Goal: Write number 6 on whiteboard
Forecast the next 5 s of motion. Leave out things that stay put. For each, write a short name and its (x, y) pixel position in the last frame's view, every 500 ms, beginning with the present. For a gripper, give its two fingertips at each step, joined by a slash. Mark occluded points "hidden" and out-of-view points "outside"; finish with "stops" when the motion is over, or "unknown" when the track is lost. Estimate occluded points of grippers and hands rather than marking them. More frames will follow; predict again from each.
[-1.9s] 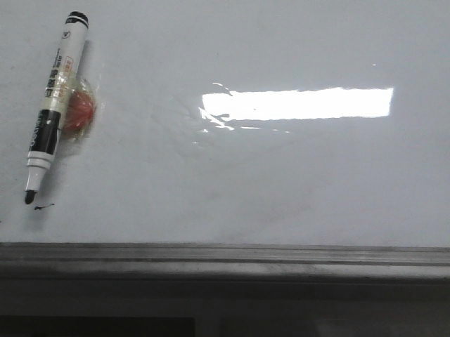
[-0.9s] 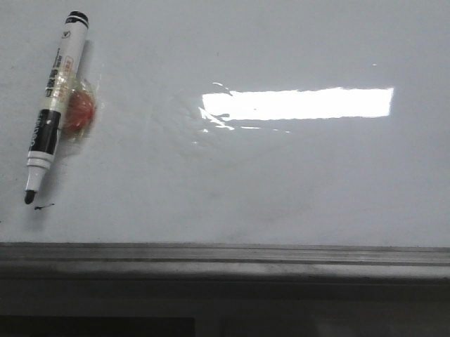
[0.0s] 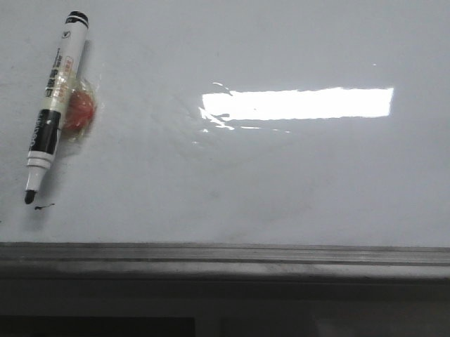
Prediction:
black-and-white marker with taped red magnet: (58, 107) (58, 107) (58, 107) (58, 107) (58, 107) (58, 107) (61, 107) (59, 114) (79, 104) (88, 87) (95, 78)
left gripper: outside outside outside outside outside (84, 138)/(60, 135) (73, 130)/(54, 131) (66, 143)/(43, 146) (78, 145)/(50, 133) (91, 127)/(62, 113) (99, 116)/(70, 101)

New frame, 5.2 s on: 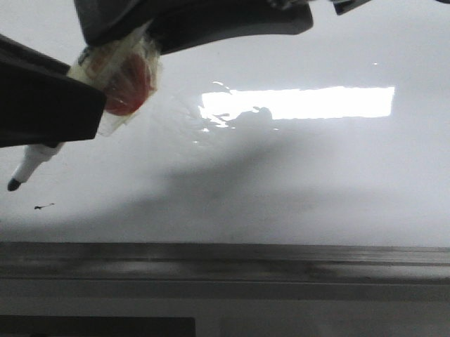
black-and-white marker with taped red magnet: (96, 79) (109, 86) (218, 23) (221, 61) (211, 82) (192, 68) (161, 64) (148, 61) (104, 80) (65, 115) (62, 132)
left gripper: (100, 117)/(71, 102) (110, 132)/(82, 95) (14, 56)/(1, 53) outside outside outside outside (148, 152)/(115, 127) (114, 150)/(88, 142) (80, 169)/(60, 171) (84, 170)/(42, 188)
right gripper: (86, 29)/(152, 39) (89, 34)/(146, 41) (201, 0)/(240, 0) (202, 69)/(236, 74) (200, 50)/(235, 55) (181, 27)/(222, 31) (150, 10)/(201, 11) (137, 0)/(193, 0) (143, 27)/(229, 40) (145, 45)/(250, 68) (148, 47)/(249, 70)

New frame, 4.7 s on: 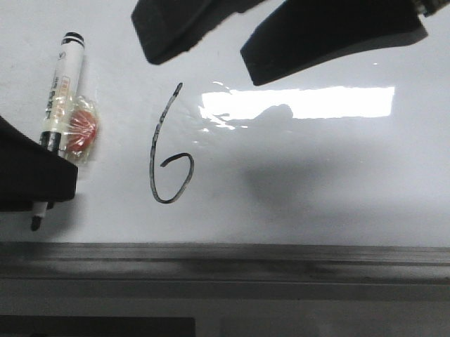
left gripper: (75, 183)/(55, 184) (89, 161)/(34, 190) outside outside outside outside outside outside outside outside outside

